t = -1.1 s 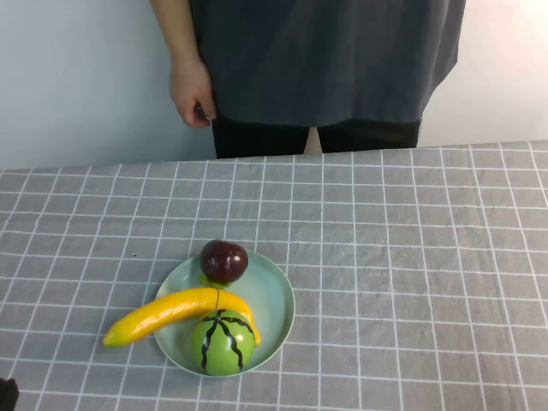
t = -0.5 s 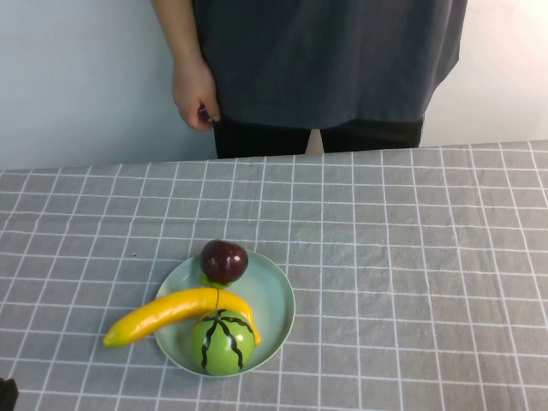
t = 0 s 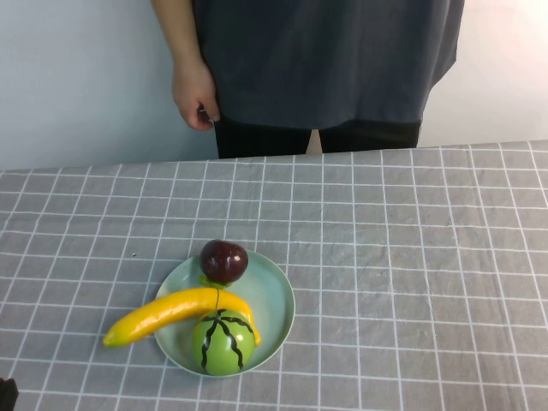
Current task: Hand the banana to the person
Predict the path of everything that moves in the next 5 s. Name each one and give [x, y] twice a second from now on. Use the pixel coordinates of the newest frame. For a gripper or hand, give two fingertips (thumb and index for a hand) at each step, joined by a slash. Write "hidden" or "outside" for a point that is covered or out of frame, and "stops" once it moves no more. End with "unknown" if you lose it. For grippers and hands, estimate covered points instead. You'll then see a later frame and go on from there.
yellow banana: [181, 309] [181, 309] [181, 309] [181, 309] [181, 309] [181, 309] [181, 309] [181, 309] [181, 310] [184, 297] [181, 222]
person's hand: [216, 119]/[210, 128] [216, 119]/[211, 128] [215, 118]/[209, 126] [219, 119]/[213, 129] [216, 119]/[211, 128] [216, 120]/[211, 128] [218, 120]/[213, 129] [220, 121]/[214, 130] [226, 125]/[219, 133] [222, 124]/[219, 138] [194, 113]/[211, 153]
robot's left gripper: outside [2, 397]/[2, 397] outside [24, 373]/[24, 373] [75, 347]/[75, 347] [138, 323]/[150, 340] [131, 307]/[149, 343] [135, 305]/[149, 342] [138, 315]/[151, 352] [141, 326]/[147, 346] [140, 307]/[148, 327]

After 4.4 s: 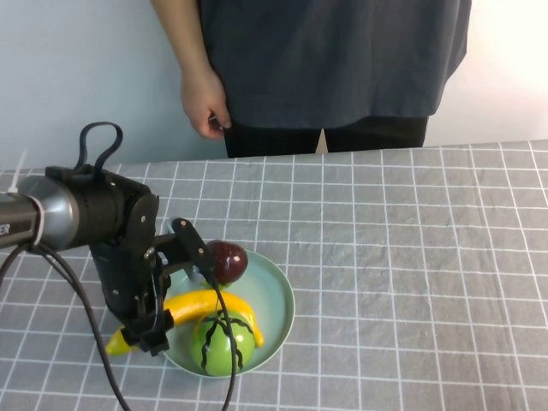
yellow banana: [184, 313] [182, 237] [179, 161] [177, 112] [176, 105] [174, 97] [192, 90] [202, 86] stops
small green striped watermelon: [223, 343] [229, 342] [235, 340] [237, 339] [235, 340] [233, 341] stops
person's hand: [228, 126]/[221, 135] [199, 115]/[213, 150] [171, 105]/[205, 164] [152, 95]/[198, 167] [147, 88]/[192, 153] [141, 80]/[186, 138] [160, 84]/[195, 128] [172, 86]/[203, 130] [177, 77]/[207, 132] [179, 83]/[210, 142] [178, 85]/[206, 133]
robot's left gripper: [140, 324]/[148, 350] [140, 318]/[147, 339] [136, 253]/[149, 273] [125, 123]/[148, 141] [124, 136]/[146, 151] [95, 111]/[148, 144] [13, 82]/[19, 84] outside [24, 379]/[24, 379] outside outside

